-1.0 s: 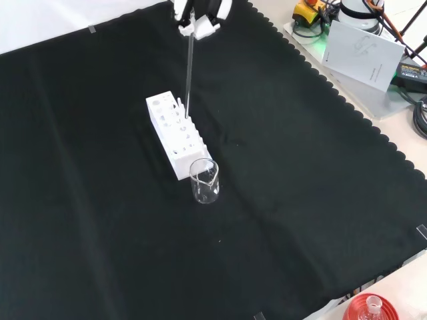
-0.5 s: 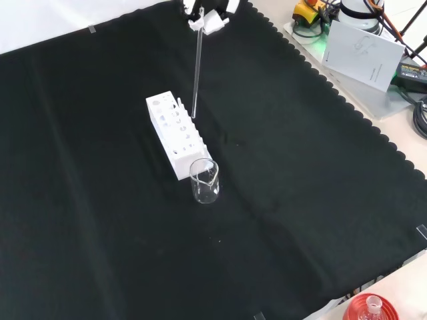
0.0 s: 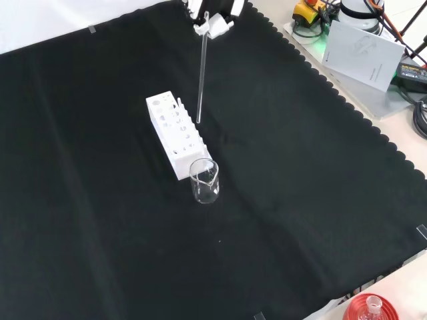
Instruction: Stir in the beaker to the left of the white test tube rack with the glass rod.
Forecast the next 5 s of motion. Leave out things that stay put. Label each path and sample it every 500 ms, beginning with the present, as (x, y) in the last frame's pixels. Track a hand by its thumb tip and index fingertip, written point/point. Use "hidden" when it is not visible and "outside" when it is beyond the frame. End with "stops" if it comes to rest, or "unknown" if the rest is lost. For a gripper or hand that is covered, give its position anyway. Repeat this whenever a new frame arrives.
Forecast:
glass stirring rod: (202, 69) (207, 80) (207, 97) (207, 112) (206, 118) (206, 119) (208, 131) (211, 143) (210, 152) (199, 149) (195, 140)
five-fingered robot hand: (210, 30)/(202, 28) (216, 41)/(207, 39) (214, 58)/(205, 57) (213, 76)/(204, 74) (212, 83)/(204, 82) (210, 85)/(202, 84) (213, 97)/(204, 98) (215, 113)/(207, 114) (214, 124)/(206, 126) (203, 119)/(195, 121) (199, 109)/(191, 111)

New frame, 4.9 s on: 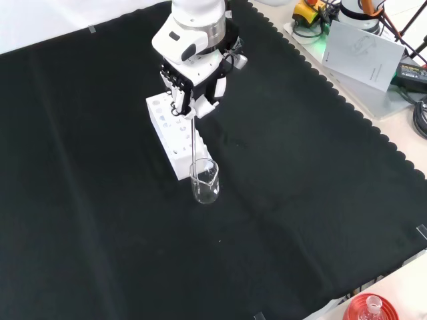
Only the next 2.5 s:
glass stirring rod: (193, 142) (202, 131) (209, 158) (207, 153) (204, 149) (202, 144)
five-fingered robot hand: (197, 112)/(189, 113) (206, 99)/(197, 101) (213, 130)/(206, 133) (211, 125)/(203, 127) (208, 120)/(201, 122) (206, 115)/(198, 117)

